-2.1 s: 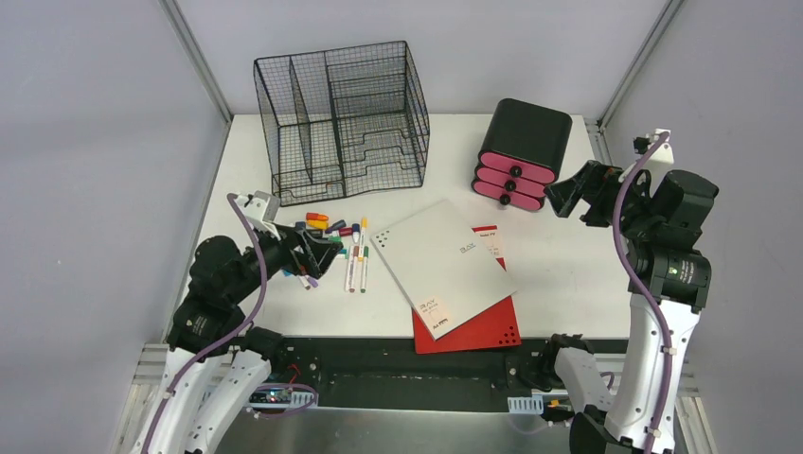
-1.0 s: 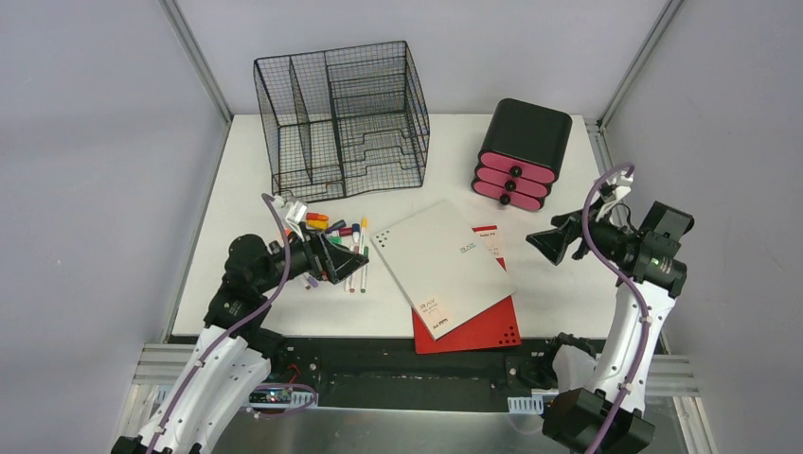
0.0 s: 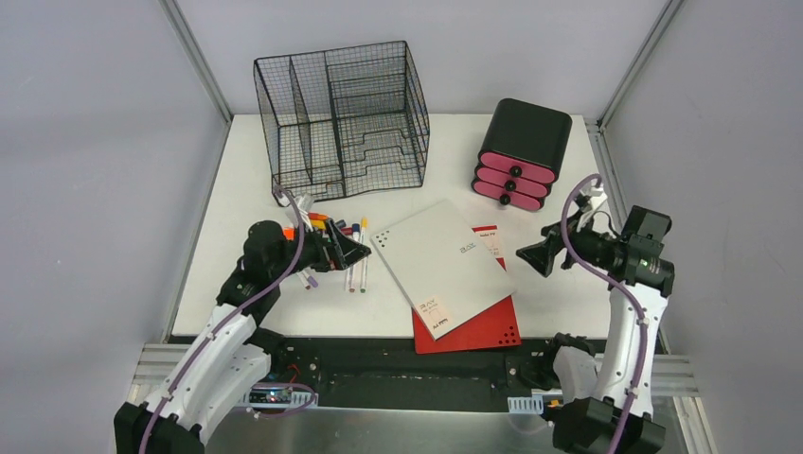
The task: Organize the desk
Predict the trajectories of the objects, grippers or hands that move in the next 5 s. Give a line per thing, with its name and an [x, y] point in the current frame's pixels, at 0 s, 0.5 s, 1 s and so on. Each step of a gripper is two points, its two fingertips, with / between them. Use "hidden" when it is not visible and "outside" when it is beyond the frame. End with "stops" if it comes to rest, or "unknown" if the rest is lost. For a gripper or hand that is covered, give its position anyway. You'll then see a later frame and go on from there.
white folder: [442, 266] [442, 266] [442, 266] [442, 266] [442, 266] [446, 264] [455, 262] [462, 257] [464, 247] [465, 233] [465, 219]
robot's left gripper: [348, 249]/[369, 247] [376, 236]/[408, 240] [382, 255]/[412, 250] [380, 271]/[408, 264] [387, 271]/[414, 263] [393, 270]/[419, 264] [402, 270]/[422, 265] [410, 266]/[429, 262] [417, 266]/[435, 262] [410, 267]/[432, 266] [401, 244]/[420, 253]
robot's right gripper: [518, 250]/[541, 231] [508, 264]/[529, 244] [492, 256]/[510, 244] [485, 250]/[506, 250] [495, 260]/[518, 254] [489, 275]/[509, 269] [494, 277]/[512, 270] [507, 267]/[518, 264] [496, 251]/[501, 250] [501, 248]/[501, 248] [506, 233]/[506, 232]

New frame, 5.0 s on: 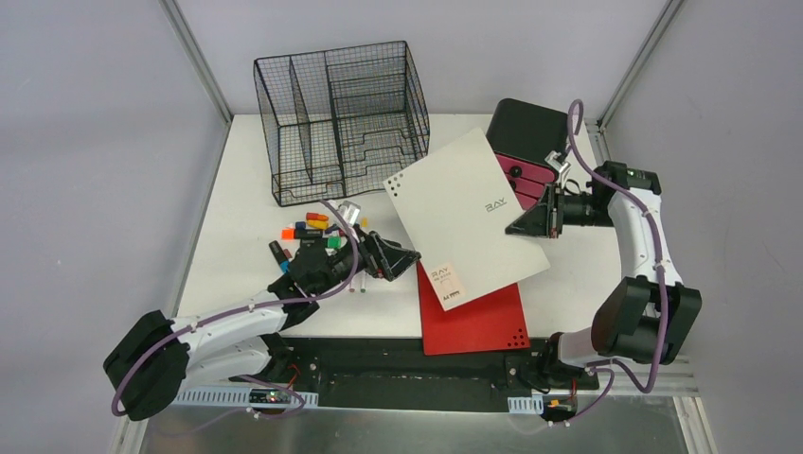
white folder: [465, 218] [450, 217] [435, 216] [415, 214] [356, 198] [295, 161] [276, 138] [272, 121] [274, 107] stops
robot's left gripper: [400, 243]/[419, 253] [403, 224]/[416, 230] [423, 215]/[424, 218] [393, 207]/[394, 210] [341, 193]/[346, 196] [281, 161]/[290, 161] [261, 123]/[270, 123] [255, 106]/[263, 106] [269, 104]/[276, 104] [247, 101]/[283, 100] [240, 70]/[273, 67]

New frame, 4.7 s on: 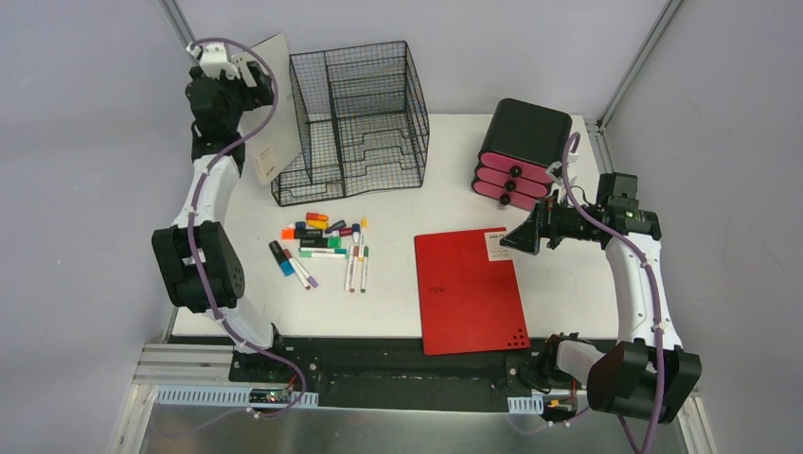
white folder: [269, 108] [269, 108] [268, 106] [267, 101] [264, 85] [266, 91] [268, 96] stops
robot's left gripper: [234, 79]/[270, 76] [243, 86]/[272, 80] [253, 81]/[257, 80] [248, 83]/[254, 82] [242, 70]/[248, 70] [248, 76]/[254, 76] [253, 76]/[259, 77] [250, 86]/[272, 87] [229, 107]/[257, 96] [232, 118]/[260, 101] [248, 102]/[268, 96]

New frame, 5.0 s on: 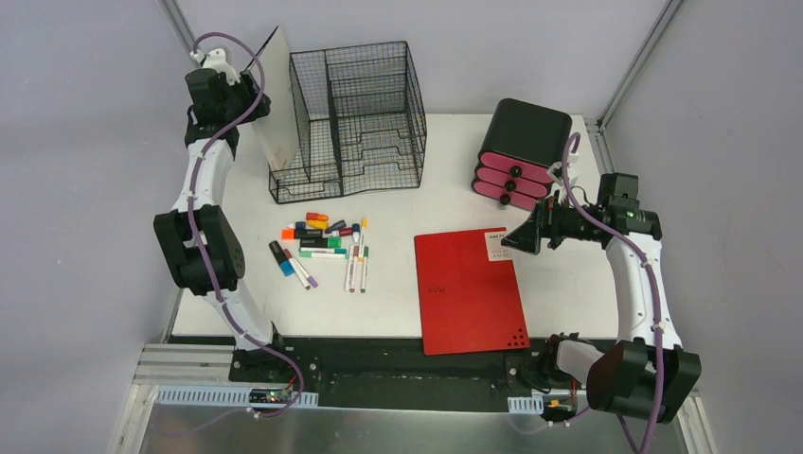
red folder: [469, 291] [469, 291] [469, 291] [469, 291] [469, 291] [469, 291] [470, 291] [473, 288] [475, 286] [480, 278] [487, 266]
robot's left gripper: [250, 102]/[268, 97] [264, 104]/[270, 104] [256, 99]/[277, 101] [225, 90]/[257, 77] [287, 154]/[305, 136] [361, 201]/[382, 196] [409, 261]/[431, 258] [414, 270]/[436, 265] [420, 271]/[438, 266] [428, 268]/[446, 263] [440, 260]/[458, 256]
robot's right gripper: [502, 241]/[519, 230] [502, 241]/[519, 230] [502, 241]/[519, 230] [502, 241]/[519, 231] [502, 243]/[519, 232] [504, 248]/[525, 237] [500, 248]/[523, 247] [495, 246]/[517, 254] [491, 246]/[509, 256] [497, 222]/[510, 223] [487, 221]/[500, 218]

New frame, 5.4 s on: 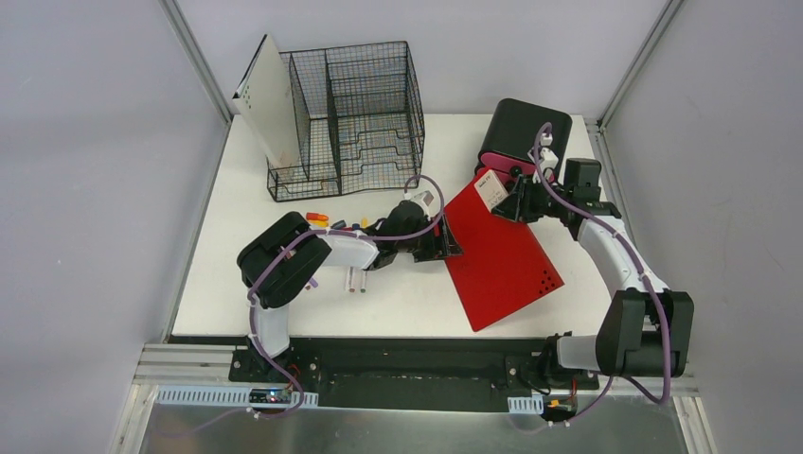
red folder: [493, 255] [501, 262] [498, 260] [491, 248] [485, 237] [457, 223] [413, 207] [360, 188] [315, 177] [303, 160] [308, 128]
robot's left gripper: [445, 255]/[463, 251] [430, 255]/[450, 256] [415, 238]/[432, 248] [411, 235]/[426, 248] [429, 221]/[434, 227] [425, 223]/[425, 223] [387, 208]/[387, 209] [336, 192]/[337, 193] [293, 184]/[294, 184] [286, 171]/[288, 171] [297, 131]/[298, 131]
robot's right gripper: [492, 211]/[496, 210] [499, 218]/[502, 218] [505, 219]/[506, 218] [501, 202]/[502, 200] [491, 192]/[492, 191] [489, 200]/[490, 197] [495, 211]/[504, 204] stops

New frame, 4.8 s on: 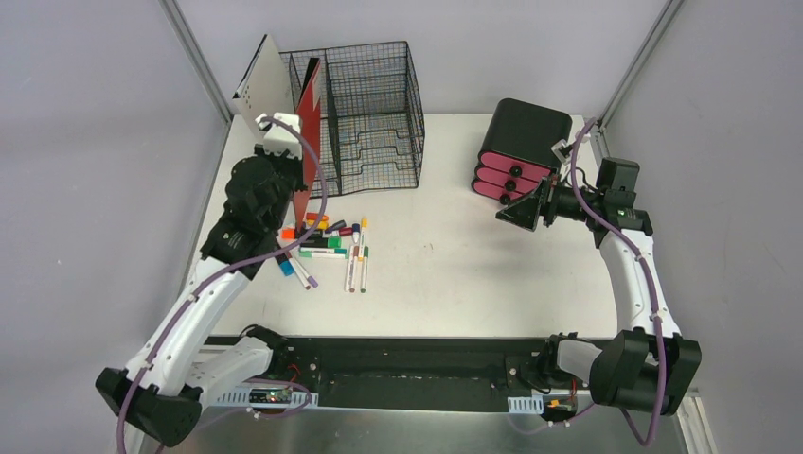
red folder: [307, 140] [310, 102] [305, 90] [305, 90] [305, 93] [307, 97] stops
robot's left gripper: [294, 147]/[296, 148] [299, 104]/[301, 104] [292, 93]/[293, 93] [297, 86]/[298, 86] [295, 80]/[296, 80] [296, 78]/[297, 78] [292, 79]/[305, 82] [278, 62]/[310, 67] [283, 70]/[311, 70] [310, 74]/[318, 75] [304, 73]/[305, 73]

